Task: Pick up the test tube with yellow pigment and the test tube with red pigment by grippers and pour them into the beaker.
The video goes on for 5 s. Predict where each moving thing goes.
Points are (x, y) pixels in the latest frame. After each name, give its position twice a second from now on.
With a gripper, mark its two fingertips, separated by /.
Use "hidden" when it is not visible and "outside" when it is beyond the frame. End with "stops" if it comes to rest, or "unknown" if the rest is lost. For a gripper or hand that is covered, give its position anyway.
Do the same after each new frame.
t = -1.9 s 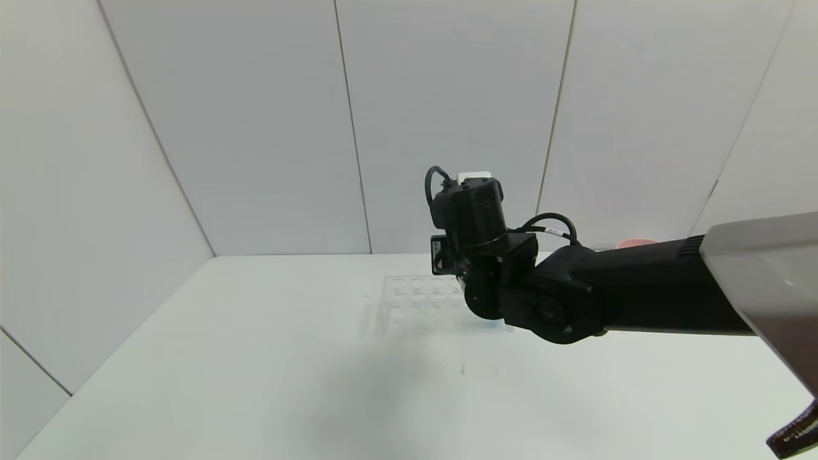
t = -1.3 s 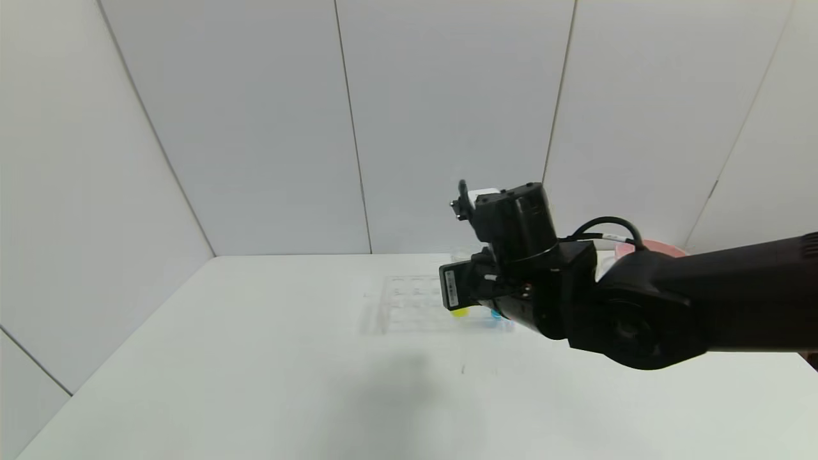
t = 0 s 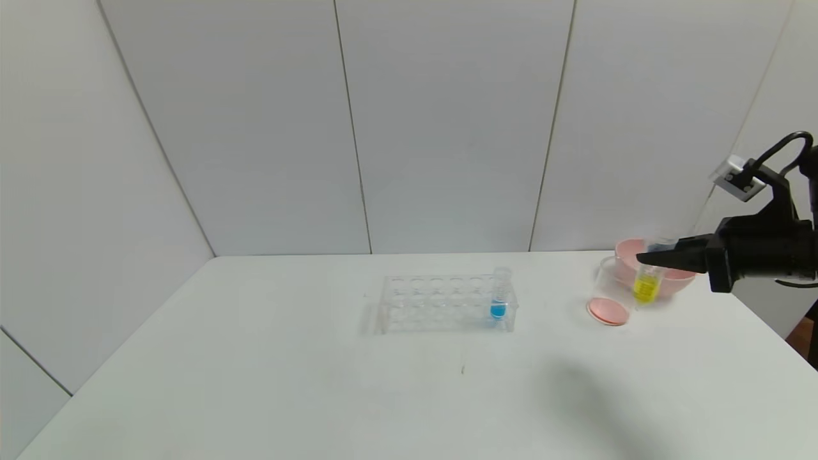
test tube with yellow pigment: (652, 271) (689, 270) (696, 261) (697, 260) (684, 263) (677, 265) (677, 265) (682, 265) stops
robot's right gripper: (646, 258)/(653, 251) (683, 261)/(688, 253) (687, 258)/(691, 249) (675, 257)/(679, 247) (663, 263)/(668, 253) (663, 266)/(667, 255) (662, 268)/(665, 256) (668, 267)/(671, 254) stops

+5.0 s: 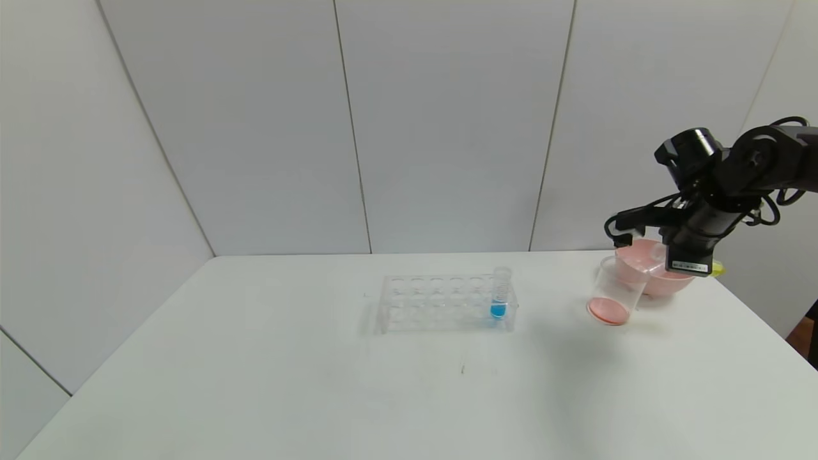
test tube with yellow pigment: (685, 259) (683, 257) (683, 257) (682, 255) (684, 252) (687, 244) (684, 235) (677, 230) (680, 226) (695, 239) (677, 232)
robot's right gripper: (671, 266)/(672, 253) (669, 263)/(669, 249) (671, 264)/(671, 250) (666, 262)/(665, 249) (668, 257)/(667, 243) (672, 250)/(670, 236) (673, 241)/(670, 226) (669, 237)/(665, 223) (663, 234)/(663, 219) (674, 234)/(682, 223) (662, 216)/(677, 211)

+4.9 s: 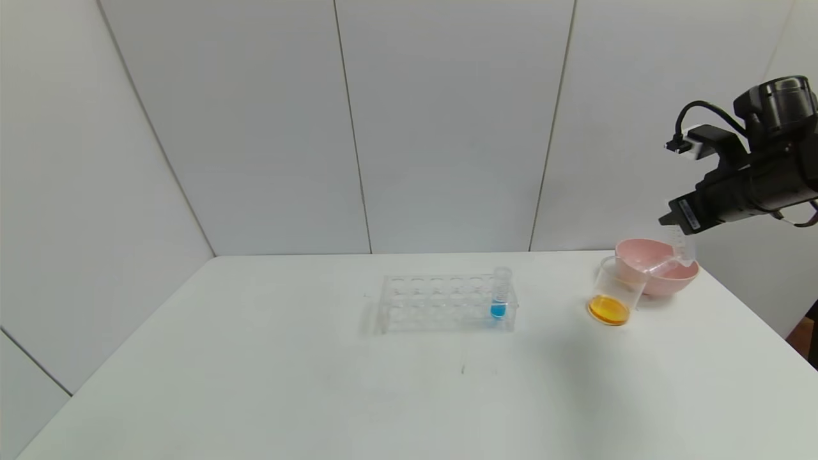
test tube with yellow pigment: (679, 235) (667, 214) (679, 201) (669, 239) (662, 252) (655, 256) (642, 264) stops
robot's right gripper: (666, 221)/(680, 216) (663, 204)/(679, 202) (676, 188)/(693, 188) (671, 227)/(686, 228) (666, 237)/(680, 239) (659, 236)/(685, 239) (650, 235)/(694, 239) (634, 218)/(685, 221) (604, 212)/(659, 213) (650, 203)/(719, 205) (753, 212)/outside

